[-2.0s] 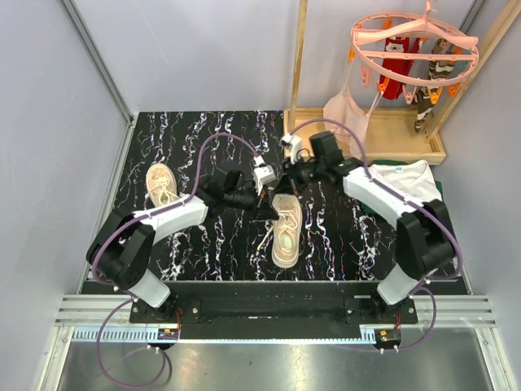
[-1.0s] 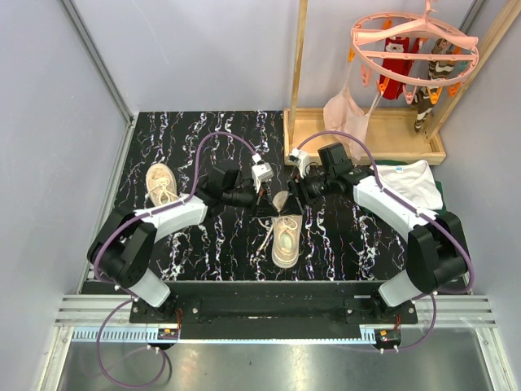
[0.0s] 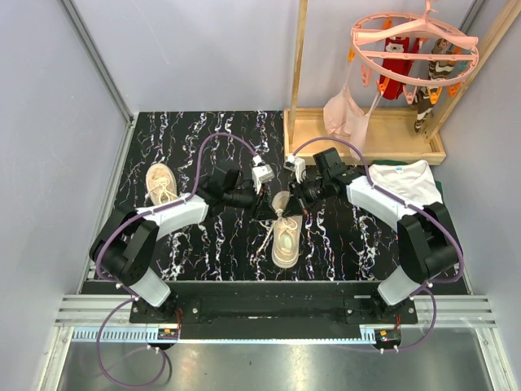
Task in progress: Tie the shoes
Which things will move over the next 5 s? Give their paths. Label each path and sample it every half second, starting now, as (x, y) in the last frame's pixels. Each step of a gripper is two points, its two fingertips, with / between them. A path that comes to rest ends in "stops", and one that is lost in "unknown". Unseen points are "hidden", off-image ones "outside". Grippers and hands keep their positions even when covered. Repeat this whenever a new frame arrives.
robot's left gripper: (276, 214)/(278, 217) (254, 201)/(256, 214) (260, 210)/(254, 223) (262, 216)/(254, 226) (257, 220)/(257, 220) (237, 220)/(237, 220) (231, 248)/(231, 248) (297, 257)/(297, 257) (319, 248)/(316, 250) (277, 200)/(275, 210) (277, 206)/(276, 212)

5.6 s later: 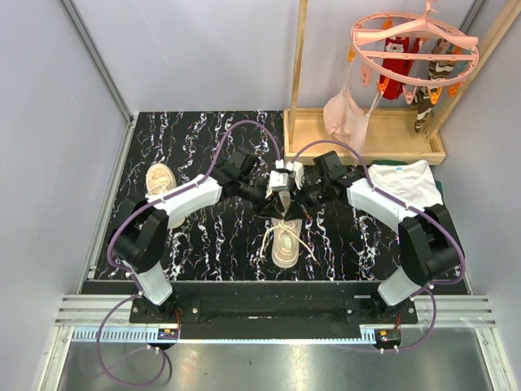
robot's right gripper: (285, 220)/(285, 220) (286, 221)/(286, 221) (289, 224)/(292, 219) (291, 233)/(296, 226) (289, 234)/(293, 228) (295, 230)/(295, 230) (304, 239)/(304, 239) (295, 238)/(302, 226) (287, 234)/(294, 221) (288, 227)/(289, 223) (287, 227)/(288, 224)

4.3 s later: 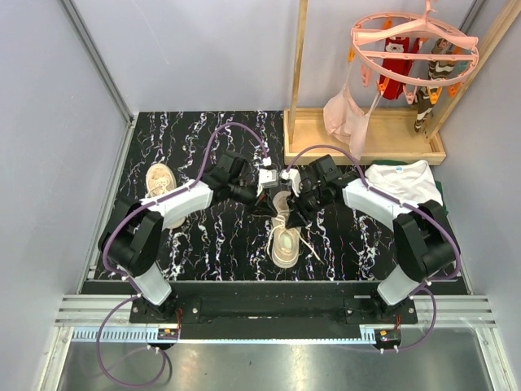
robot's left gripper: (277, 214)/(277, 214) (276, 213)/(276, 213) (276, 213)/(276, 213) (274, 218)/(274, 218) (270, 226)/(271, 227) (265, 196)/(268, 200) (277, 206)/(279, 207) (284, 214)/(285, 215) (287, 218)/(287, 219) stops

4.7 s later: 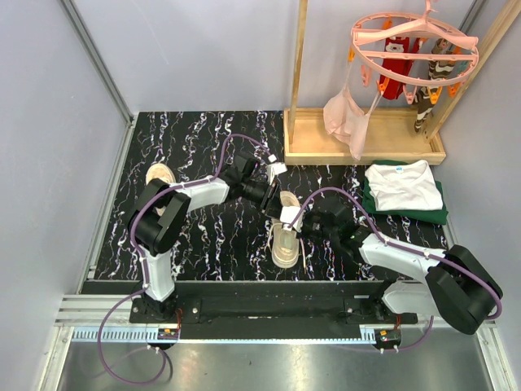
robot's right gripper: (289, 223)/(289, 223) (289, 223)/(289, 223) (289, 225)/(291, 218) (291, 232)/(296, 216) (297, 219)/(307, 197) (297, 232)/(300, 220) (294, 220)/(295, 214) (294, 223)/(295, 217) (289, 226)/(290, 220) (291, 228)/(291, 225) (290, 230)/(290, 227)

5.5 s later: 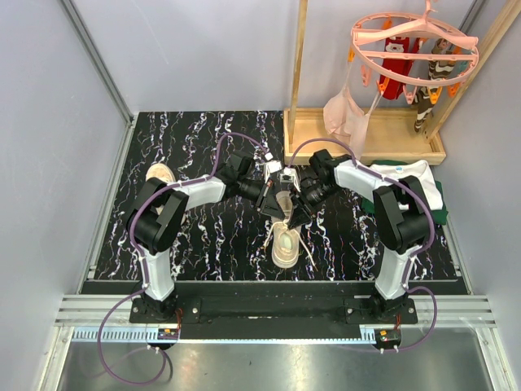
robot's right gripper: (289, 229)/(289, 226) (289, 226)/(289, 226) (289, 228)/(289, 228) (289, 227)/(289, 227) (289, 228)/(289, 228) (289, 227)/(289, 227) (289, 225)/(289, 225) (290, 225)/(290, 225) (290, 224)/(290, 224) (290, 222)/(290, 222) (290, 228)/(296, 208)

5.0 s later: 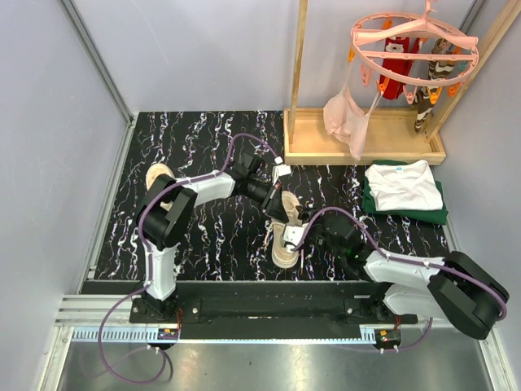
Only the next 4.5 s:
robot's left gripper: (288, 222)/(288, 222) (288, 220)/(288, 220) (288, 219)/(288, 219) (288, 219)/(288, 219) (288, 218)/(288, 218) (288, 218)/(288, 218) (288, 216)/(288, 216) (288, 216)/(288, 216) (287, 217)/(287, 217) (280, 213)/(280, 213)
robot's right gripper: (290, 228)/(296, 208) (295, 237)/(301, 218) (293, 239)/(297, 224) (291, 238)/(293, 227) (287, 231)/(293, 219) (291, 229)/(291, 229) (289, 239)/(297, 224) (287, 230)/(291, 222) (292, 230)/(292, 230) (296, 236)/(296, 236)

